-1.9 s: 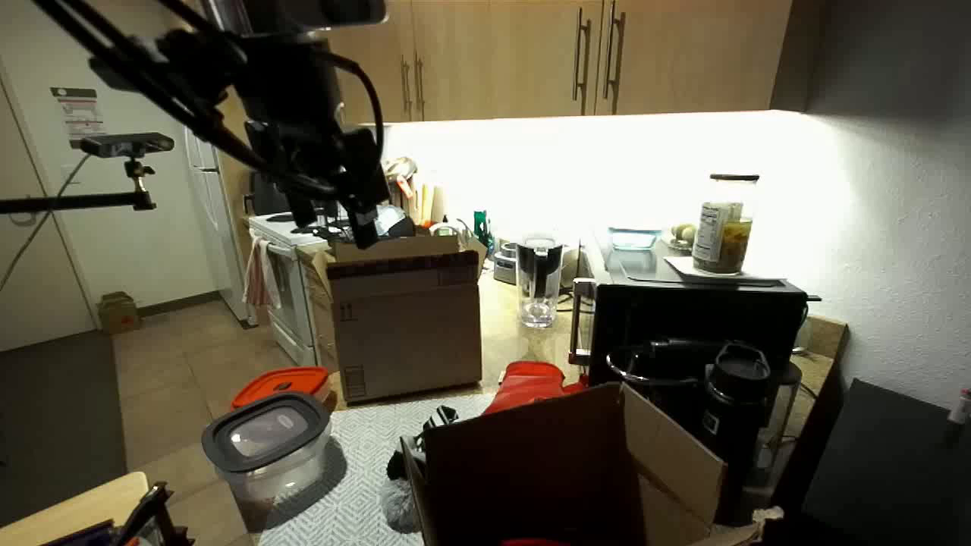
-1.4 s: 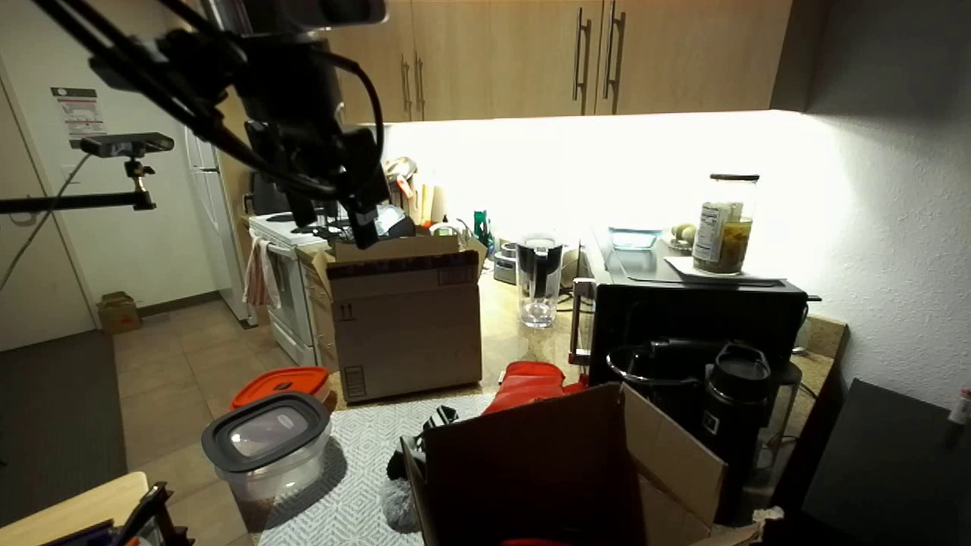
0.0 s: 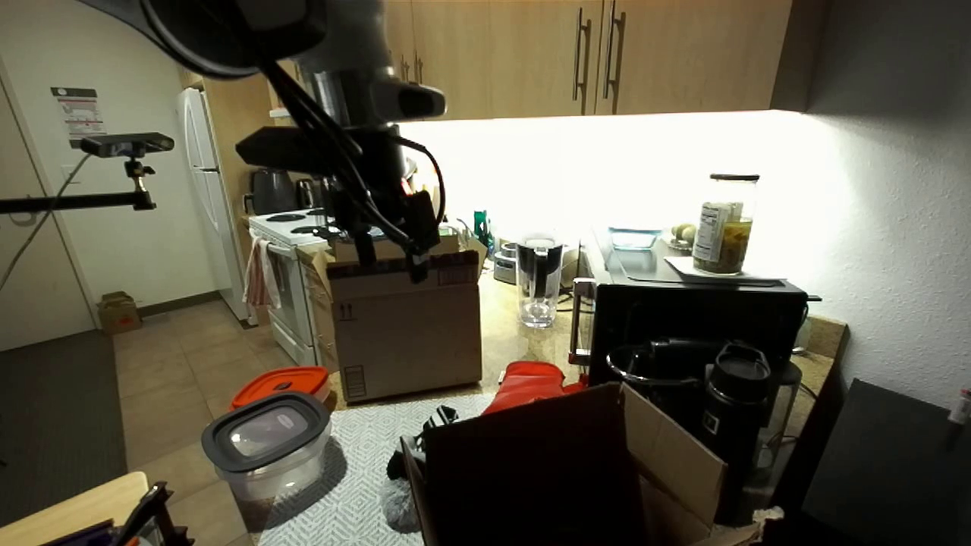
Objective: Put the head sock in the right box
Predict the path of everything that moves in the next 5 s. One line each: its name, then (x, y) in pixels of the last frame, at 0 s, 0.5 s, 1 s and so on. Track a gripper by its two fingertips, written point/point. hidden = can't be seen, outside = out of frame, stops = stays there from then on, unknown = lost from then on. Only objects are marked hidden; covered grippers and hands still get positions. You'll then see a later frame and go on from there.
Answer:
gripper: (418, 280)/(371, 265) (417, 304)/(380, 285) (422, 333)/(393, 314) (418, 362)/(392, 340) (410, 382)/(385, 360) (402, 423)/(377, 398) (401, 434)/(372, 412) (409, 422)/(376, 409) (411, 431)/(384, 417) (418, 435)/(394, 423) (421, 458)/(398, 443)

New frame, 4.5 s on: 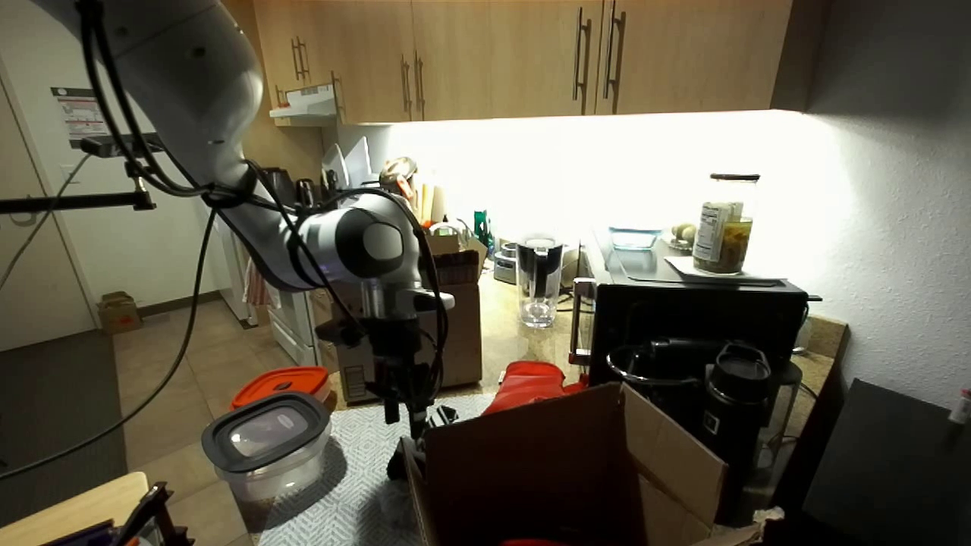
black and grey pom-pom beanie: (431, 464) (431, 464) (431, 464) (431, 464) (431, 464) (429, 466) (427, 467) (428, 467) (428, 466) (430, 454) (433, 428)
gripper: (418, 437)/(395, 424) (421, 460)/(398, 444) (415, 451)/(393, 431) (415, 441)/(390, 419) (433, 446)/(403, 427) (440, 473)/(408, 453) (423, 479)/(400, 463) (421, 475)/(413, 469) (419, 468)/(416, 465) (421, 446)/(418, 444) (426, 412)/(423, 409)

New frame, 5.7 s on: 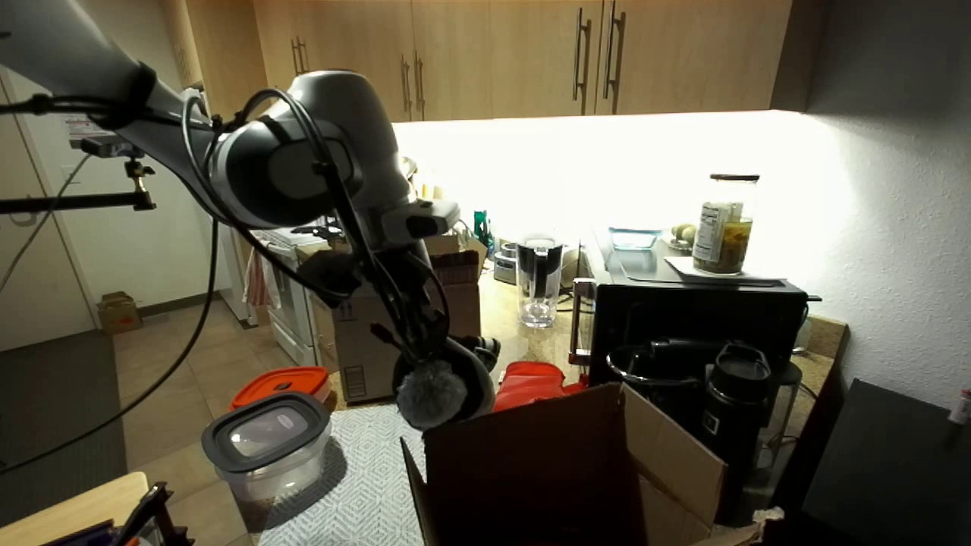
black and grey pom-pom beanie: (445, 382) (465, 360) (501, 333) (541, 319) (575, 303) (551, 328) (528, 378) (537, 421) (537, 459) (531, 494) (526, 529)
gripper: (436, 369)/(433, 366) (452, 347)/(449, 344) (487, 313)/(484, 310) (525, 303)/(522, 300) (559, 277)/(556, 274) (529, 292)/(526, 289) (495, 343)/(494, 338) (513, 369)/(511, 363) (562, 345)/(541, 326) (531, 321)/(495, 299) (453, 295)/(414, 274)

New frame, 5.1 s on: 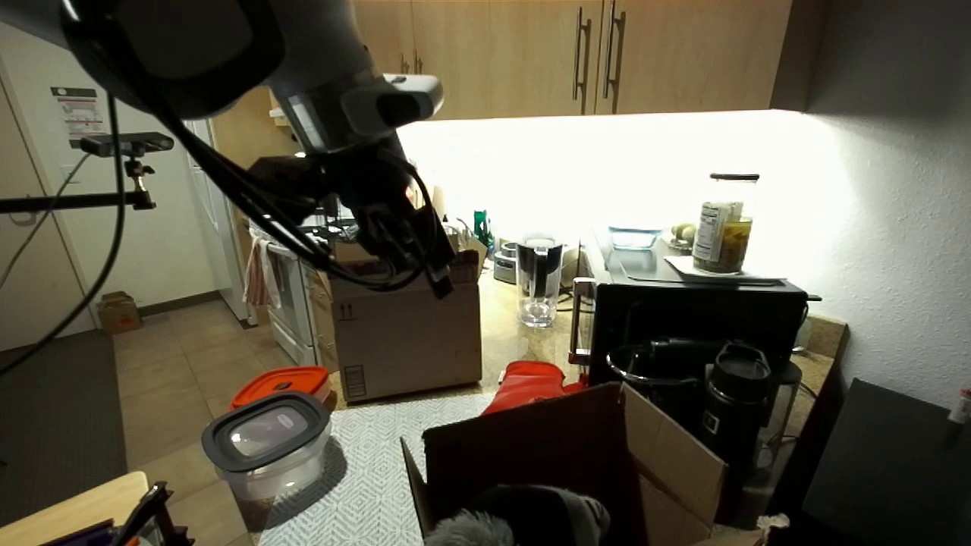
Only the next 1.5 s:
gripper: (443, 295)/(403, 274) (411, 308)/(368, 290) (428, 315)/(385, 302) (447, 306)/(405, 297)

